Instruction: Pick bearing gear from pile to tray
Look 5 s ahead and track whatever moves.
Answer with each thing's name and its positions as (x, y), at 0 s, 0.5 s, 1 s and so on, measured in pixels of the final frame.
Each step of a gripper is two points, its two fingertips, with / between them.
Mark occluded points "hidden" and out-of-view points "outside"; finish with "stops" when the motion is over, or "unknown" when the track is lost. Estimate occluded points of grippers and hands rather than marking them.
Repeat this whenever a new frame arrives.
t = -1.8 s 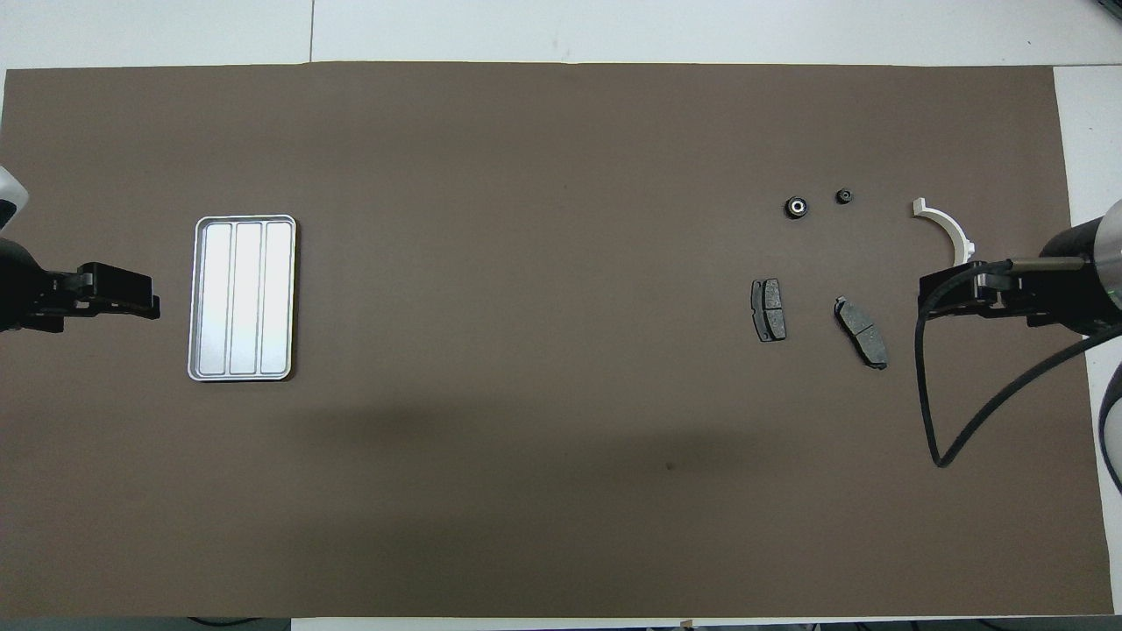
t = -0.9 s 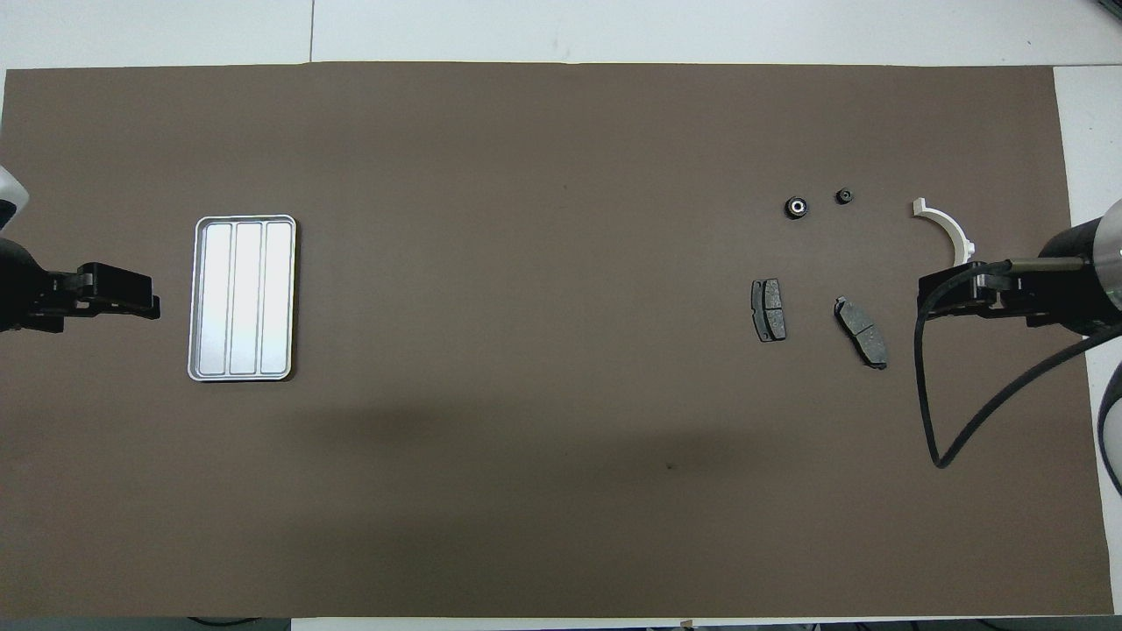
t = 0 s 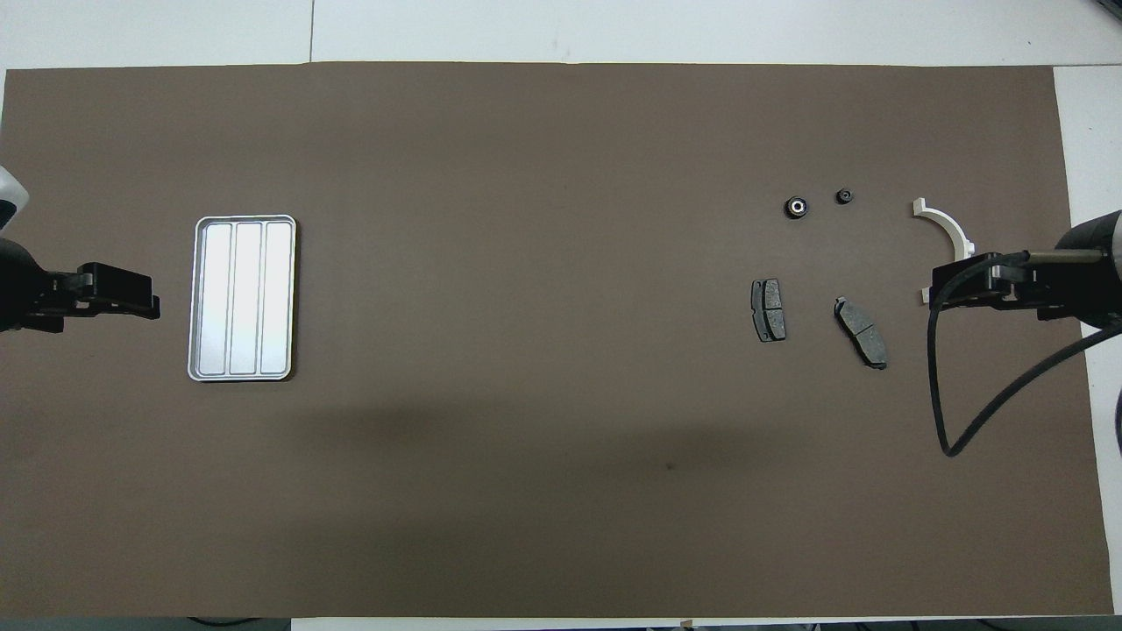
robot's right gripper: (1039, 307)/(937, 299) (1009, 314)/(914, 306) (935, 306)/(856, 300) (869, 274)/(802, 266) (808, 263)/(747, 249) (821, 227)/(762, 211) (820, 222)/(766, 202) (821, 219)/(771, 200) (813, 214)/(774, 198) (803, 206)/(781, 198) (804, 206)/(782, 198)

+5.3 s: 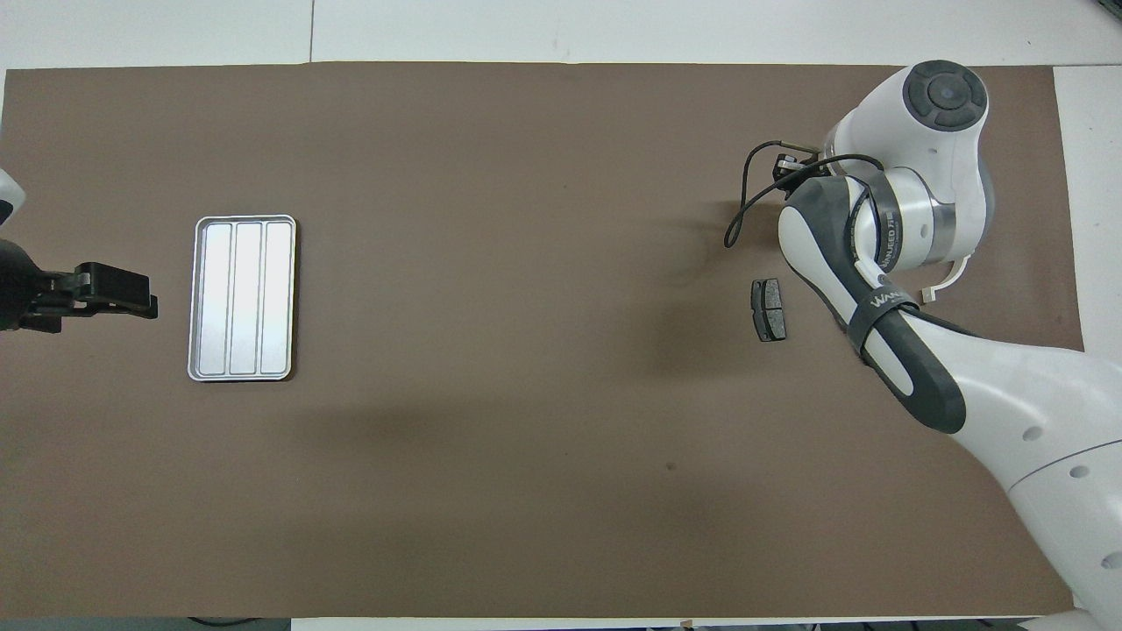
robot's left gripper: (145, 306)/(54, 320) (136, 293)/(44, 308) (111, 280)/(20, 299) (109, 275)/(19, 294) (112, 271)/(22, 290) (114, 273)/(23, 291) (122, 280)/(33, 298) (157, 289)/(68, 304) (204, 285)/(119, 307) (430, 285)/(362, 313) (493, 310)/(434, 335)
robot's right gripper: (812, 202)/(789, 195) (782, 209)/(755, 201) (637, 254)/(613, 239) (551, 282)/(529, 265) (511, 294)/(491, 278) (514, 292)/(495, 279) (520, 298)/(501, 284) (520, 298)/(501, 284) (556, 306)/(508, 269) (725, 201)/(659, 173) (872, 181)/(805, 165)

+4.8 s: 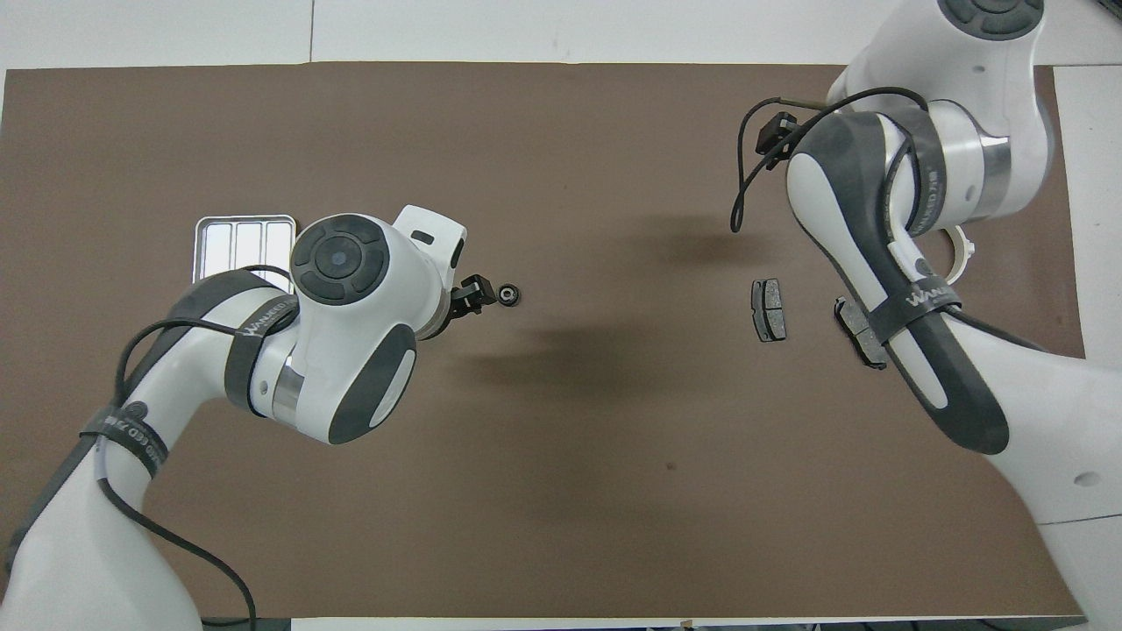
larger black bearing gear: (508, 294) (508, 294) hidden hidden hidden hidden hidden hidden hidden hidden (255, 335)
robot's left gripper: (469, 303)/(407, 329) (527, 313)/(470, 338) (529, 294)/(475, 319) (531, 293)/(478, 317) (530, 287)/(482, 308) (513, 290)/(493, 298) (358, 238)/(333, 244) (170, 277)/(143, 280) (226, 312)/(202, 313) (256, 322)/(233, 324) (263, 331)/(240, 333)
robot's right gripper: (838, 180)/(770, 163) (890, 185)/(826, 171) (877, 194)/(819, 179) (864, 207)/(816, 191) (844, 200)/(825, 194) (842, 199)/(828, 195) (853, 206)/(838, 201) (852, 212)/(834, 208) (684, 260)/(667, 250) (561, 304)/(547, 293) (528, 331)/(516, 321)

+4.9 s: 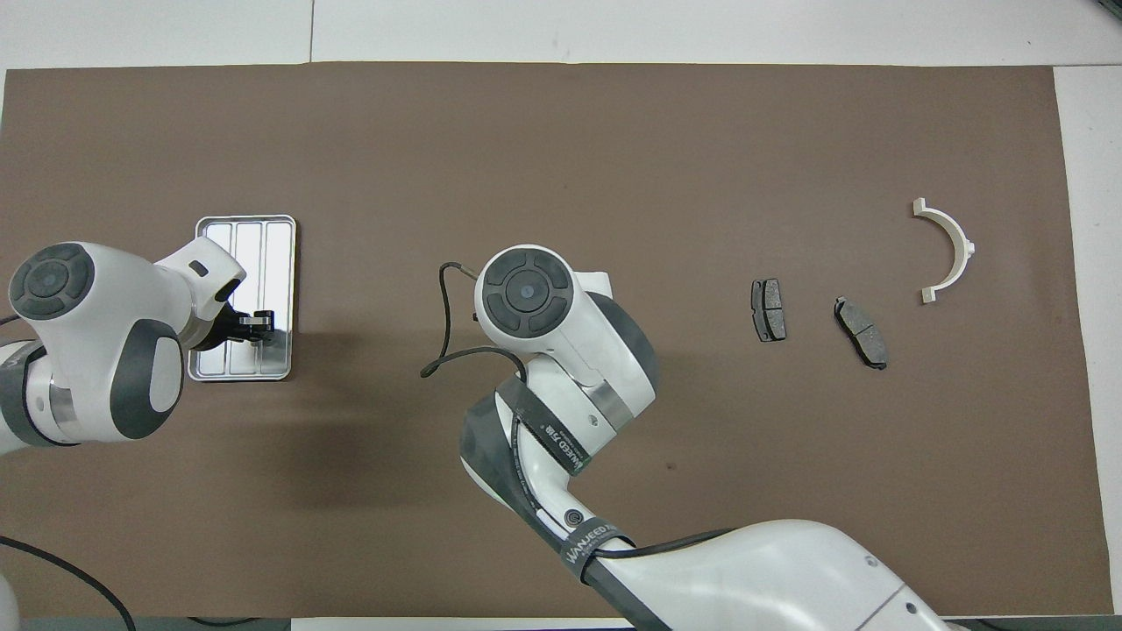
robot's left gripper: (262, 331)/(240, 332) (263, 333)/(240, 334) (259, 334)/(237, 335) (259, 338)/(236, 338) (263, 336)/(221, 333) (292, 289)/(227, 295) (453, 301)/(386, 316) (529, 322)/(470, 339) (537, 309)/(480, 327) (539, 310)/(487, 327) (540, 318)/(501, 330)
robot's right gripper: (528, 331)/(516, 321) (533, 326)/(521, 316) (546, 328)/(518, 304) (626, 272)/(574, 229) (767, 220)/(697, 197) (850, 199)/(776, 189) (865, 195)/(790, 191) (926, 176)/(848, 189) (1003, 235)/(912, 249) (1035, 284)/(938, 294) (1047, 286)/(948, 297)

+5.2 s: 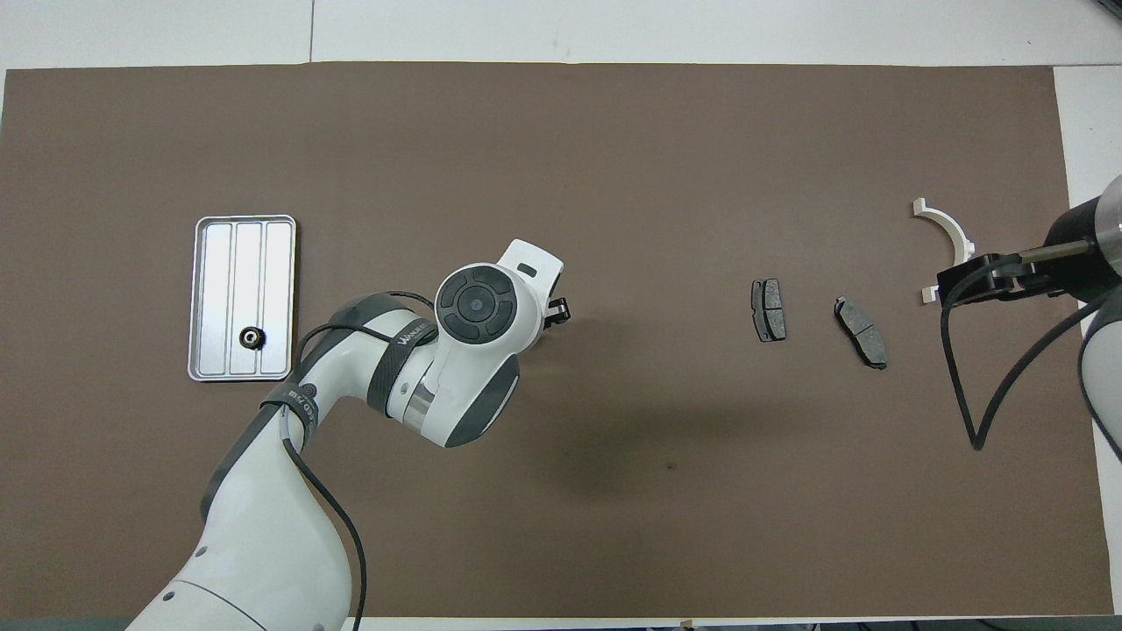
robot's left gripper: (536, 319)/(505, 330) (511, 314)/(499, 318) (301, 262)/(288, 265) (198, 272)/(185, 274) (223, 270)/(211, 272) (247, 278)/(235, 281) (258, 277)/(238, 281) (221, 237)/(164, 248) (125, 230)/(36, 251) (138, 276)/(43, 292) (166, 299)/(77, 315)
robot's right gripper: (1047, 286)/(947, 297) (1044, 285)/(945, 296) (1040, 286)/(940, 296) (1026, 280)/(928, 287) (1024, 280)/(926, 288) (1024, 280)/(926, 288) (1024, 280)/(926, 288) (1023, 280)/(925, 288) (1022, 272)/(924, 279) (1017, 263)/(919, 271) (1016, 262)/(919, 271)

